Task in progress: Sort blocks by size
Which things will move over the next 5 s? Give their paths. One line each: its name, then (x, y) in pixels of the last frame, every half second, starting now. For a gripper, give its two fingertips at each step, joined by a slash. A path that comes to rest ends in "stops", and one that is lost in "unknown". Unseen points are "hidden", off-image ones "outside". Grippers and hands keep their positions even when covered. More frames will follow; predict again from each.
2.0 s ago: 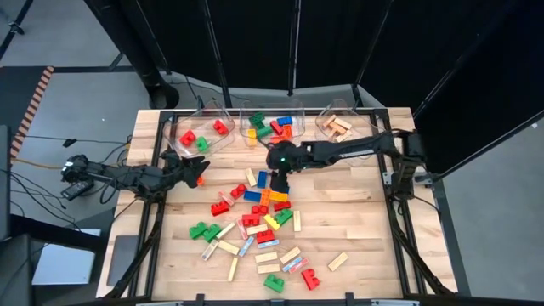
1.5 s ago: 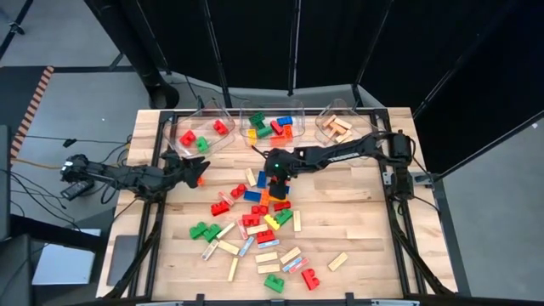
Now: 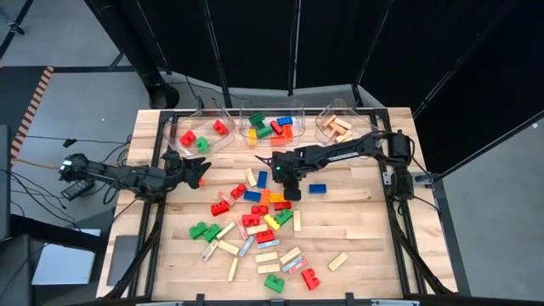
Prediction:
blue rectangular brick: (317, 189) (317, 189) (317, 189) (317, 189) (317, 189) (317, 189) hidden hidden hidden hidden (296, 128)
robot's right gripper: (285, 186)/(285, 180) (264, 144)/(265, 139) (268, 118)/(275, 109) (305, 184)/(306, 174) (317, 196)/(318, 185) (316, 199)/(317, 184) (314, 197)/(315, 188) (283, 162)/(285, 154) (284, 109)/(289, 103) (275, 127)/(280, 116) (261, 178)/(261, 165)

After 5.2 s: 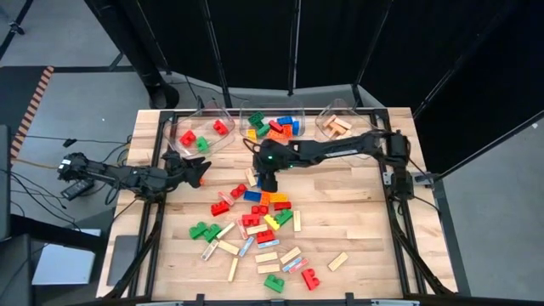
blue rectangular brick: (262, 179) hidden hidden (280, 178) hidden hidden hidden hidden hidden (255, 129) (252, 130)
robot's right gripper: (255, 177)/(255, 165) (271, 180)/(271, 170) (289, 174)/(286, 164) (289, 177)/(281, 170) (288, 179)/(275, 169) (291, 184)/(280, 176) (288, 184)/(283, 179) (257, 148)/(256, 140) (265, 123)/(268, 108) (261, 159)/(262, 142) (247, 192)/(247, 175)

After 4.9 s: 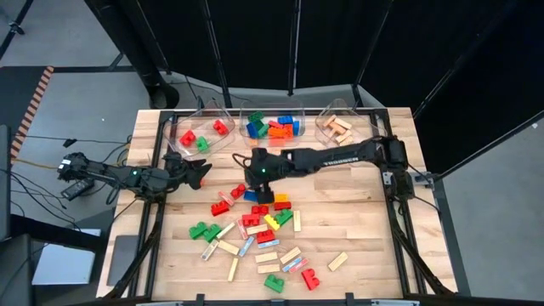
blue rectangular brick: (252, 196) (252, 196) (252, 196) (252, 196) (247, 168) (264, 130) hidden (268, 133) stops
red rectangular brick: (282, 206) (282, 206) (283, 206) (283, 206) (283, 206) (283, 206) (283, 206) hidden (283, 206) (298, 207) (298, 207)
robot's right gripper: (248, 188)/(246, 172) (249, 197)/(251, 182) (252, 203)/(255, 190) (255, 202)/(257, 194) (250, 157)/(252, 149) (266, 131)/(274, 117) (274, 178)/(276, 164) (276, 204)/(276, 189) (274, 198)/(276, 185) (282, 202)/(284, 190) (271, 188)/(273, 181)

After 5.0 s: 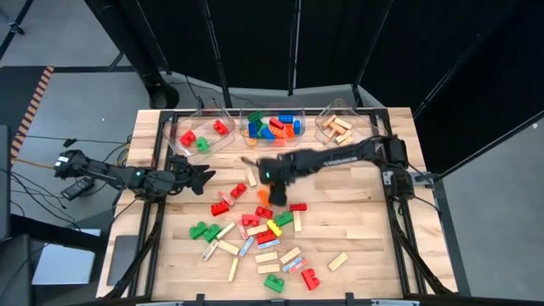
red rectangular brick: (298, 207) (298, 207) (298, 207) (298, 207) (298, 207) hidden (275, 121) (266, 117) stops
robot's right gripper: (271, 188)/(273, 181) (267, 126)/(271, 119) (277, 165)/(280, 152) (299, 214)/(297, 202) (296, 209)/(296, 204) (276, 167)/(277, 162) (274, 125)/(278, 116) (278, 184)/(279, 172) (280, 223)/(274, 209) (283, 227)/(278, 213) (282, 216)/(281, 208)

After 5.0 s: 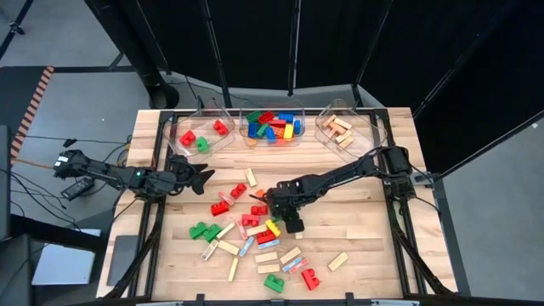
green two-stud block: (278, 215) (256, 182) (230, 128) (222, 125) (214, 126) (208, 131) (204, 134) stops
robot's left gripper: (208, 166)/(215, 171) (208, 166)/(215, 171) (208, 166)/(215, 171) (208, 166)/(215, 171) (209, 166)/(215, 171) (208, 173)/(215, 177) (200, 172)/(206, 174) (193, 176)/(193, 176) (188, 172)/(188, 172) (186, 177)/(186, 177) (220, 177)/(220, 177)
robot's right gripper: (282, 216)/(281, 208) (261, 186)/(260, 177) (231, 133)/(234, 124) (218, 122)/(222, 115) (214, 131)/(220, 118) (219, 119)/(225, 103) (259, 75)/(266, 60) (277, 84)/(283, 69) (281, 92)/(286, 77) (284, 97)/(289, 82) (284, 98)/(289, 83)

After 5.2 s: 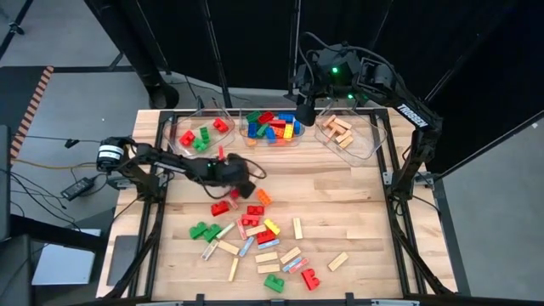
orange rectangular brick: (264, 197) (264, 197) (268, 203) (276, 214) stops
orange rectangular brick: hidden hidden hidden (288, 201) (304, 214) (304, 214) (304, 214) (304, 213) hidden hidden hidden
wooden block: (251, 177) (255, 176) (256, 176) hidden (310, 199) (310, 199) hidden hidden hidden hidden (310, 199)
robot's left gripper: (244, 175)/(244, 175) (246, 162)/(246, 162) (242, 163)/(242, 163) (271, 176)/(271, 176) (267, 156)/(267, 156) (255, 153)/(255, 153) (251, 155)/(251, 155) (208, 138)/(208, 138) (167, 131)/(167, 131) (184, 142)/(184, 142) (190, 148)/(190, 148)
robot's right gripper: (284, 98)/(289, 83) (284, 97)/(289, 83) (284, 100)/(288, 85) (296, 106)/(299, 91) (313, 183)/(312, 171) (308, 221)/(307, 209) (305, 223)/(306, 206) (306, 220)/(310, 204) (301, 223)/(304, 210) (297, 209)/(298, 201) (272, 126)/(277, 120)

